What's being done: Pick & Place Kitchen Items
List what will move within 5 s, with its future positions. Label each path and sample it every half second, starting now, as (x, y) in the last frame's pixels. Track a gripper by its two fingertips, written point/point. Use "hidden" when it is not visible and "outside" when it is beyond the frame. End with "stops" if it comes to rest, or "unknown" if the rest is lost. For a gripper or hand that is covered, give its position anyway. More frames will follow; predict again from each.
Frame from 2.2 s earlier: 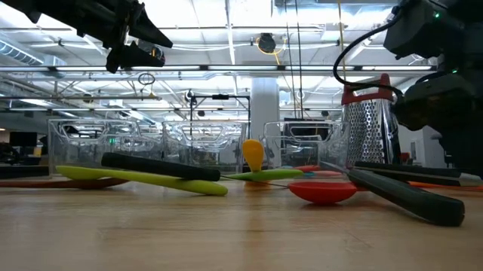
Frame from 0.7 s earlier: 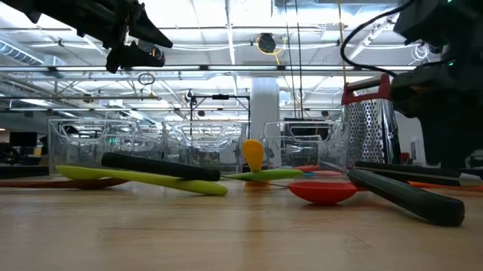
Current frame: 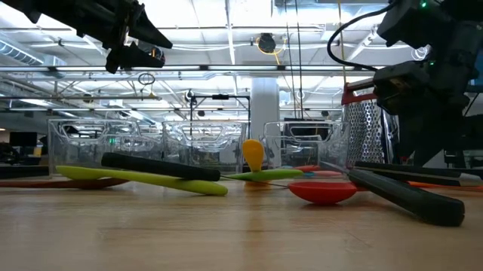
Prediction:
orange plastic utensil: (453, 187) (453, 187) (453, 187) (453, 187) (453, 187) (453, 187) (453, 178) (452, 168) (447, 144) (385, 75) (313, 67)
robot's right gripper: (405, 155)/(417, 162) (391, 148)/(408, 162) (395, 160)/(419, 173) (396, 162)/(418, 175) (398, 180)/(416, 187) (423, 210)/(439, 207) (424, 208)/(427, 208) (421, 201)/(422, 201) (411, 157)/(412, 158) (317, 57)/(318, 59) (297, 62)/(297, 64)

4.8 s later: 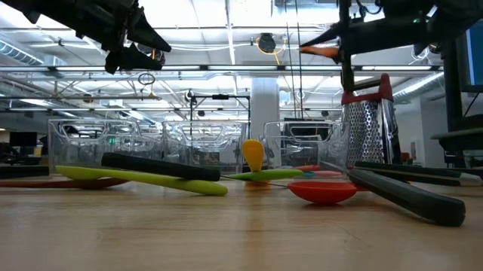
orange plastic utensil: (322, 52) (299, 89) (301, 122) (304, 150) (306, 160) (308, 169) stops
robot's left gripper: (164, 67)/(171, 50) (163, 67)/(171, 51) (163, 67)/(171, 51) (163, 67)/(171, 52) (163, 67)/(171, 52) (163, 65)/(171, 52) (163, 66)/(171, 51) (167, 56)/(175, 34) (197, 53)/(210, 30) (233, 58)/(255, 32) (230, 93)/(270, 62)
robot's right gripper: (300, 51)/(300, 52) (288, 75)/(289, 76) (281, 110)/(281, 110) (286, 138)/(287, 138) (282, 139)/(287, 141) (269, 110)/(275, 114) (268, 60)/(271, 67) (284, 40)/(285, 49) (317, 32)/(316, 41) (348, 24)/(345, 33) (354, 28)/(351, 37)

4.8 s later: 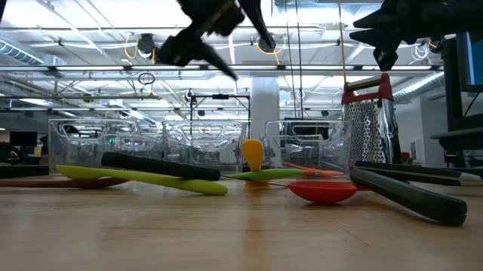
utensil with thick dark gray handle: (399, 193) (403, 193) (407, 193) (411, 194) (415, 196) (419, 199) stops
robot's left gripper: (235, 80)/(267, 50) (231, 110)/(277, 80) (232, 133)/(281, 105) (235, 153)/(287, 125) (236, 153)/(287, 123) (243, 149)/(294, 118) (235, 168)/(289, 138) (239, 171)/(287, 145) (248, 167)/(279, 151) (242, 184)/(275, 168) (246, 181)/(275, 167)

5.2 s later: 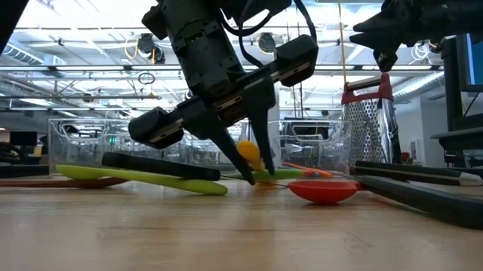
yellow spatula: (255, 162) (263, 149) (290, 98) (306, 60) (307, 45) (311, 39) (313, 35) (315, 34) (317, 32) (318, 36) (321, 64)
robot's left gripper: (254, 178)/(267, 171) (269, 163)/(277, 159) (276, 112)/(285, 107) (323, 64)/(329, 59) (306, 62)/(309, 59) (312, 55)/(315, 53) (317, 49)/(319, 47) (322, 43)/(324, 41) (322, 44)/(324, 41) (316, 52)/(321, 46) (284, 86)/(303, 67)
robot's right gripper: (353, 30)/(351, 39) (354, 30)/(351, 39) (354, 30)/(351, 39) (351, 35)/(348, 44) (340, 38)/(339, 47) (320, 28)/(319, 45) (313, 37)/(315, 59) (305, 36)/(306, 56) (306, 47)/(306, 48) (306, 52)/(307, 53) (311, 75)/(311, 76)

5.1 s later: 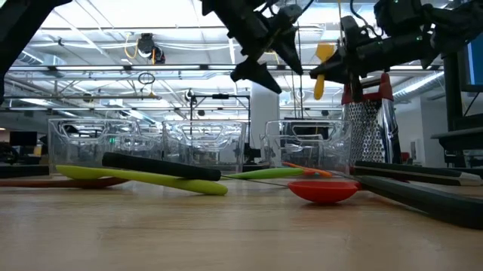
yellow spatula: (322, 70) (325, 81) (320, 71) (300, 78) (298, 114) (304, 140) (304, 141) (305, 158) (306, 166) stops
robot's left gripper: (279, 90)/(298, 73) (270, 74)/(287, 58) (270, 57)/(283, 37) (247, 30)/(257, 7) (201, 27)/(208, 3) (180, 37)/(185, 15) stops
robot's right gripper: (311, 77)/(311, 78) (313, 87)/(314, 88) (309, 76)/(309, 77) (289, 78)/(289, 79) (292, 123)/(293, 124) (299, 148)/(300, 149) (299, 149)/(300, 149) (295, 146)/(301, 150) (287, 123)/(291, 127) (286, 87)/(286, 87) (293, 48)/(293, 48)

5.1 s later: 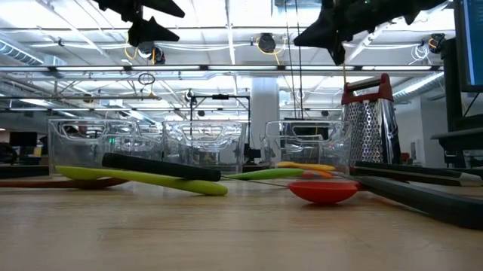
green-handled knife: (262, 175) (262, 175) (262, 175) (262, 175) (262, 175) (262, 175) (262, 175) (262, 175) (262, 175) (262, 175) (252, 166)
lime green spoon: (142, 179) (142, 179) (142, 179) (142, 179) (142, 179) (142, 179) (142, 179) (142, 179) (142, 179) (142, 179) (129, 179)
brown wooden spoon: (62, 183) (62, 183) (62, 183) (62, 183) (62, 183) (62, 183) (62, 183) (62, 183) (62, 183) (62, 183) (52, 185)
robot's left gripper: (179, 39)/(184, 17) (187, 24)/outside (209, 37)/(218, 1) (221, 29)/outside (240, 63)/(278, 31) (227, 118)/(269, 97) (204, 138)/(249, 123) (189, 155)/(234, 142) (198, 175)/(239, 160) (199, 188)/(228, 178) (201, 199)/(213, 196)
robot's right gripper: (296, 43)/(296, 43) (322, 41)/(322, 41) (351, 37)/(351, 37) (363, 40)/(363, 40) (370, 30)/(370, 30) (373, 28)/(373, 28) (376, 25)/(376, 25) stops

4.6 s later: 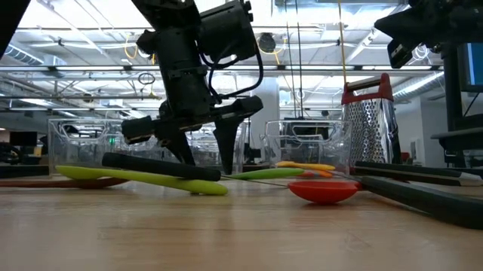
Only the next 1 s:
green-handled knife: (262, 175) (250, 164) (238, 153)
lime green spoon: (142, 179) (125, 179) (109, 180)
black-handled metal utensil: (181, 170) (176, 171) (171, 172)
brown wooden spoon: (62, 183) (49, 185) (37, 188)
robot's left gripper: (199, 196)/(227, 187) (205, 198)/(211, 196) (215, 177)/(216, 176)

